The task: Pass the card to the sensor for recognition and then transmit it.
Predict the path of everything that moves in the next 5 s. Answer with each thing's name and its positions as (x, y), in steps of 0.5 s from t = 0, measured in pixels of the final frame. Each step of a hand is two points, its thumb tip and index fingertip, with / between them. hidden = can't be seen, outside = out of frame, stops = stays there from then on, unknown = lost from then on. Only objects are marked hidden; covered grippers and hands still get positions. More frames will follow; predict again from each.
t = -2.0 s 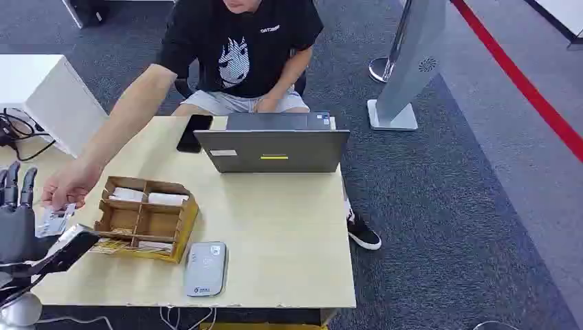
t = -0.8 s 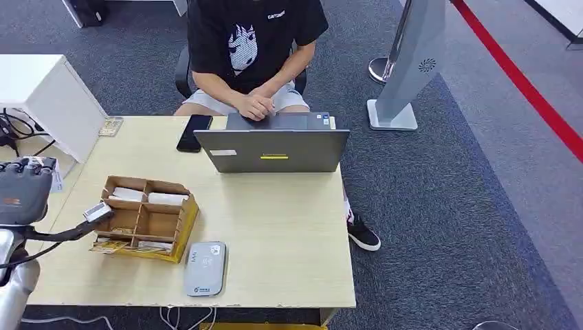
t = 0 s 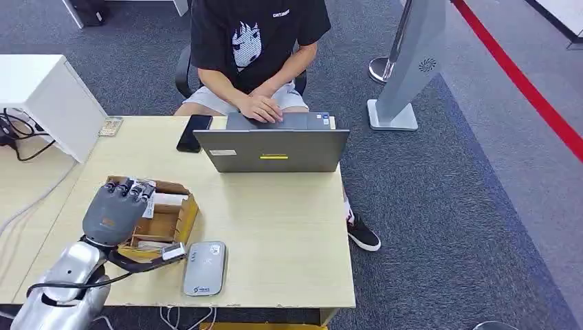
white ID card: (142, 199) (193, 218) (208, 243) (197, 255) (184, 261) (191, 256) (196, 215) (138, 182) (92, 164) (104, 139) (114, 114)
robot hand: (144, 196)/(150, 187) (196, 218)/(205, 210) (211, 239)/(220, 232) (200, 252)/(208, 246) (186, 259)/(193, 254) (192, 252)/(200, 245) (197, 212)/(204, 204) (139, 180)/(147, 170) (92, 162)/(96, 151) (94, 175)/(91, 148) (89, 211)/(49, 169)
human hand on the left: (271, 109)/(281, 119) (269, 112)/(277, 121) (271, 111)/(281, 121) (272, 110)/(282, 119) (272, 110)/(282, 119) (271, 110)/(280, 119) (273, 113)/(283, 122) (180, 102)/(171, 110) (97, 148)/(95, 153) (105, 128)/(101, 135) (115, 105)/(108, 112)
human hand on the right: (251, 96)/(248, 105) (251, 96)/(248, 105) (250, 95)/(247, 104) (250, 95)/(247, 104) (250, 96)/(248, 105) (251, 96)/(248, 105) (250, 97)/(247, 107) (245, 106)/(248, 113) stops

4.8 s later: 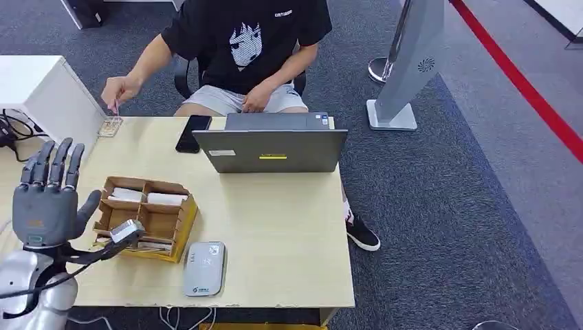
white ID card: (117, 107) (110, 125) stops
robot hand: (97, 193)/(80, 145) (77, 237)/(2, 204) (85, 247)/(40, 207) (93, 257)/(79, 210) (105, 251)/(102, 202) (117, 240)/(122, 191) (125, 235)/(135, 184) (121, 247)/(130, 195) (122, 255)/(131, 201) (120, 264)/(134, 212) (138, 251)/(153, 201)
human hand on the left: (117, 98)/(111, 107) (112, 115)/(104, 120) (117, 117)/(107, 128) (121, 118)/(110, 136) (136, 124)/(127, 139) (153, 131)/(147, 140) (163, 135)/(159, 140) stops

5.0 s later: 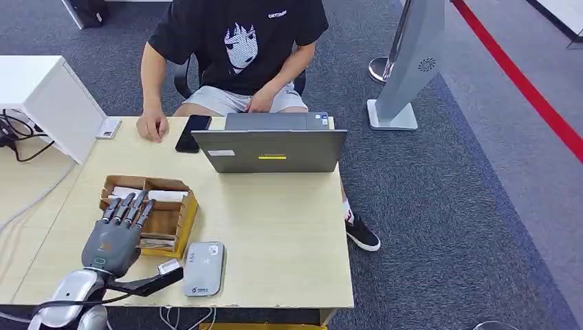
yellow patterned card: hidden hidden hidden hidden hidden hidden hidden (110, 161) (110, 153) (110, 142) (110, 132)
robot hand: (138, 251)/(153, 201) (146, 253)/(162, 205) (154, 255)/(170, 210) (156, 252)/(171, 215) (155, 245)/(165, 221) (150, 233)/(156, 219) (133, 206)/(132, 191) (115, 179)/(107, 162) (105, 215)/(97, 198) (96, 267)/(90, 249) (87, 320)/(83, 301)
human hand on the left: (164, 135)/(159, 140) (164, 151)/(157, 159) (163, 168)/(154, 177) (163, 174)/(153, 184) (164, 174)/(154, 184) (159, 172)/(150, 181) (137, 165)/(125, 171) (114, 157)/(100, 161) (113, 148)/(97, 149) (117, 137)/(100, 136) (122, 127)/(102, 124)

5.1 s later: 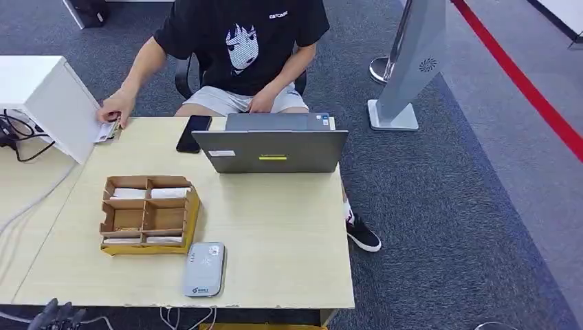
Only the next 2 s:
human hand on the left: (123, 125)/(103, 121) (122, 127)/(106, 137) (122, 127)/(107, 144) (121, 121)/(111, 139) (121, 119)/(111, 138)

